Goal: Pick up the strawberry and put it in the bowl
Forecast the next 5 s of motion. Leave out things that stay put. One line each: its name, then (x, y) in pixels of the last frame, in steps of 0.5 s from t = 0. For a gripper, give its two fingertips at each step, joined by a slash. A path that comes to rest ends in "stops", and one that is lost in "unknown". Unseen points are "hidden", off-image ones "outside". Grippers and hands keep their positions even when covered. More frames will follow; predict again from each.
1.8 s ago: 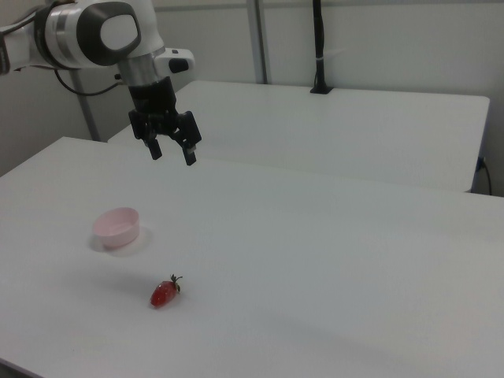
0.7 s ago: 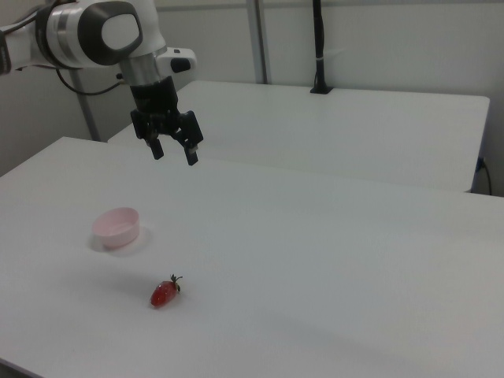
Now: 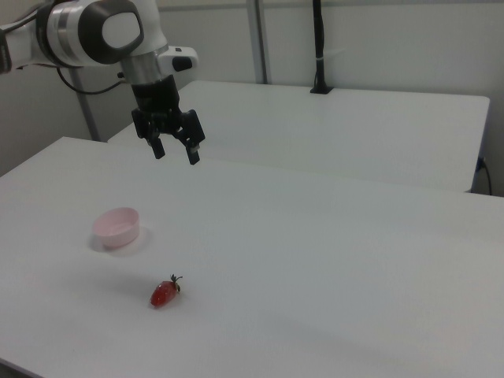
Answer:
gripper: (195, 163)/(163, 158) (195, 162)/(163, 158) (195, 162)/(163, 158) (195, 162)/(163, 158) (195, 162)/(163, 158) (195, 162)/(163, 158) (201, 158)/(168, 153) (200, 158)/(168, 153) (196, 163)/(163, 159) (187, 194)/(154, 190) (180, 250)/(148, 245)

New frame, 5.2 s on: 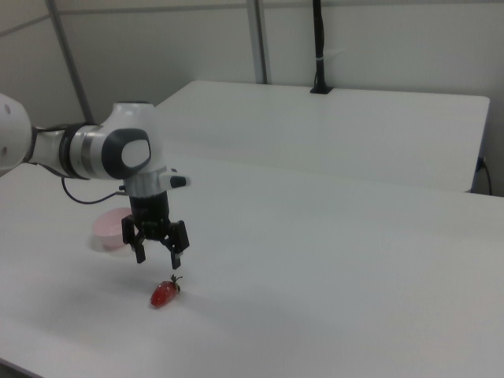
red strawberry: (165, 293) (158, 292) (154, 292) (156, 293) (154, 301) (153, 303) (151, 303) (148, 303) (147, 298) (147, 270) (130, 205)
gripper: (176, 268)/(144, 263) (175, 291)/(147, 285) (174, 294)/(152, 289) (172, 293)/(155, 290) (170, 293)/(158, 290) (174, 295)/(148, 291) (168, 298)/(132, 293) (162, 312)/(133, 308) (157, 311)/(141, 309) (162, 277)/(146, 276) (138, 209)/(123, 209)

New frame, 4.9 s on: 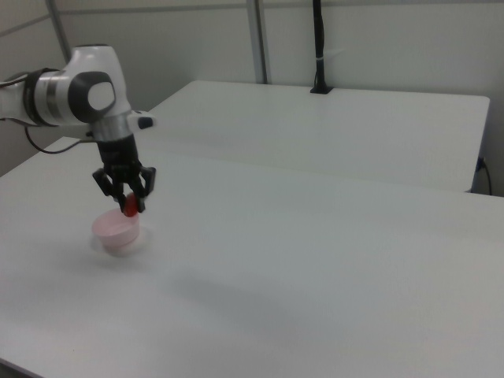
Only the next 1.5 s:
red strawberry: (131, 204) (121, 216) (113, 226) (113, 226)
gripper: (141, 211)/(126, 211) (122, 223)/(106, 224) (134, 197)/(105, 195) (182, 156)/(152, 149)

